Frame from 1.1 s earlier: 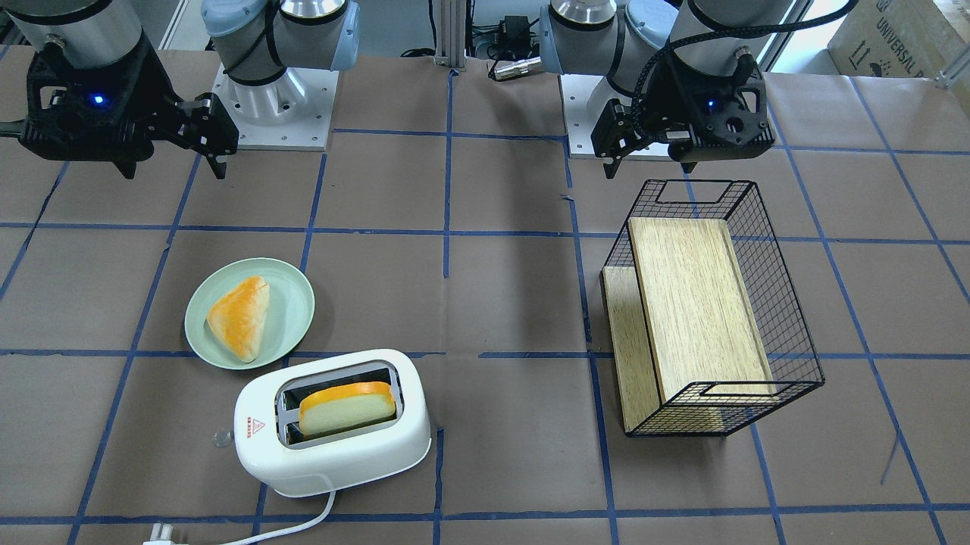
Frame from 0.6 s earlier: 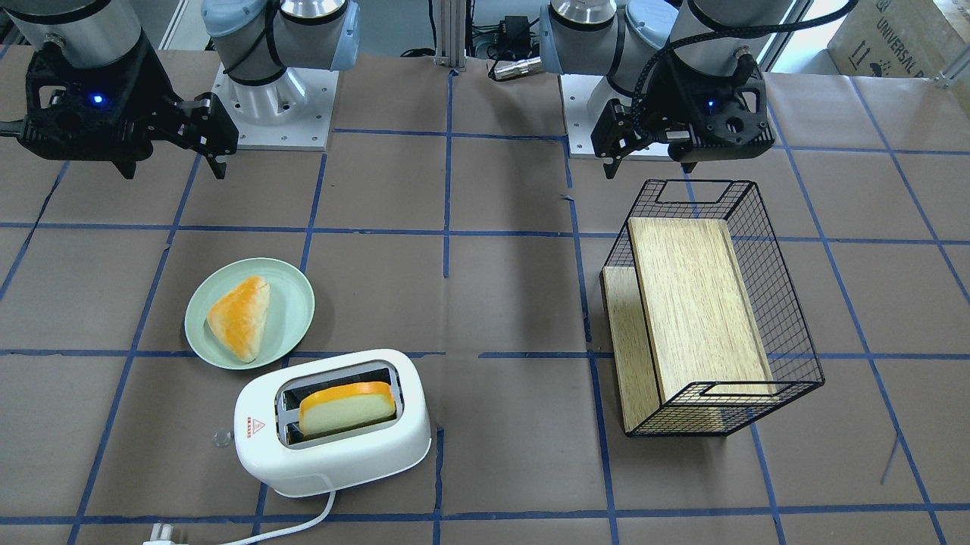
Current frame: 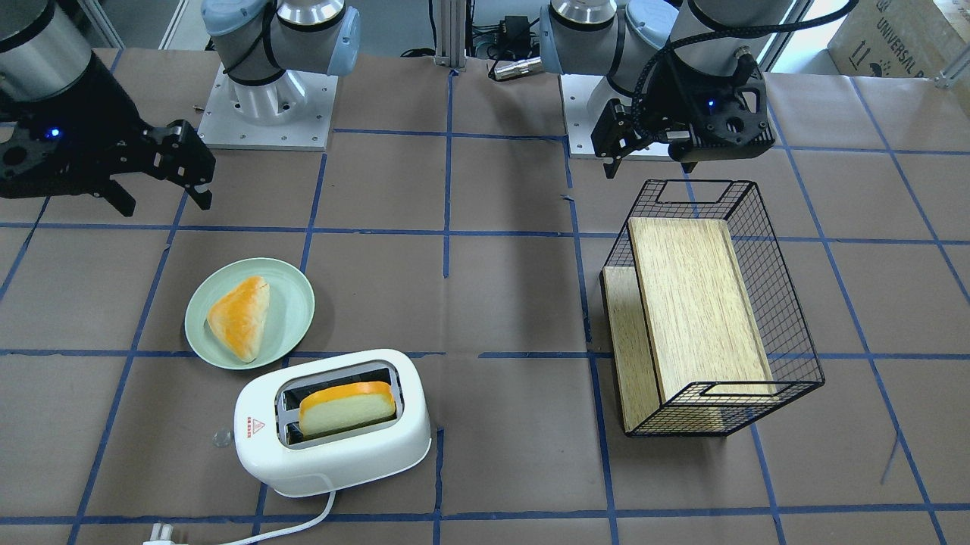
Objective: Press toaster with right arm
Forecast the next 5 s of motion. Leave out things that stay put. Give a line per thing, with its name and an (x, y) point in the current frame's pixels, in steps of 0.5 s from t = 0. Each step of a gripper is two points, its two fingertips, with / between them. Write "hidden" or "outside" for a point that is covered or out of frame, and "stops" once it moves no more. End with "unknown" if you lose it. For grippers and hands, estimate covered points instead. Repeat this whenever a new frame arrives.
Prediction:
grey toaster lever knob: (223, 438) (223, 438) (223, 438) (223, 438) (223, 438) (224, 439) (225, 443) (228, 448) (231, 453) stops
robot's right gripper: (207, 205)/(134, 212) (160, 278)/(144, 282) (171, 369)/(171, 369) (197, 416)/(197, 416) (217, 425)/(216, 425) (219, 433)/(219, 433) (223, 436)/(223, 436) (228, 443)/(227, 443) (230, 455)/(230, 455) (232, 460)/(232, 460) (230, 463)/(230, 463)

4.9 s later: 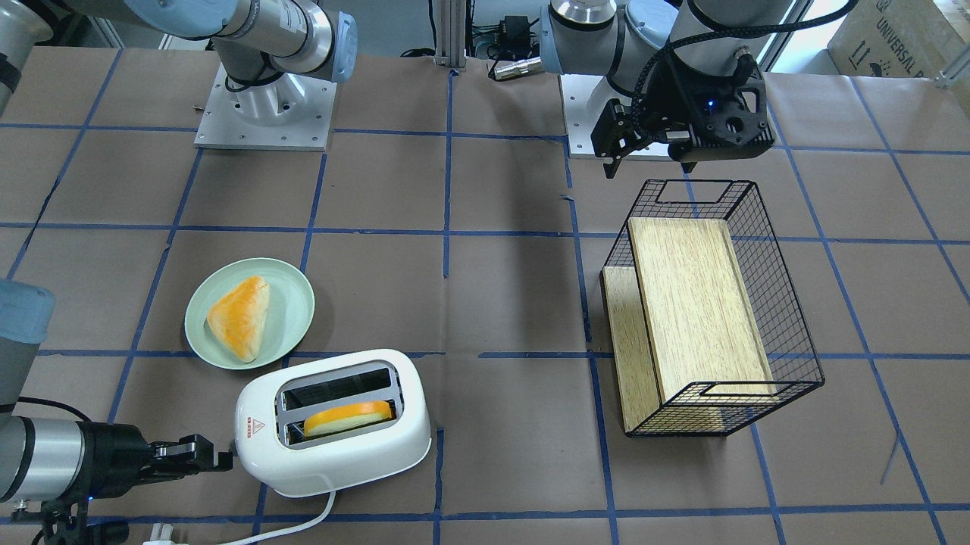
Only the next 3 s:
grey toaster lever knob: (233, 459) (224, 440) stops
robot's right gripper: (231, 462)/(231, 462) (212, 455)/(178, 466) (209, 366)/(117, 395) (214, 243)/(117, 263) (240, 193)/(153, 208) stops

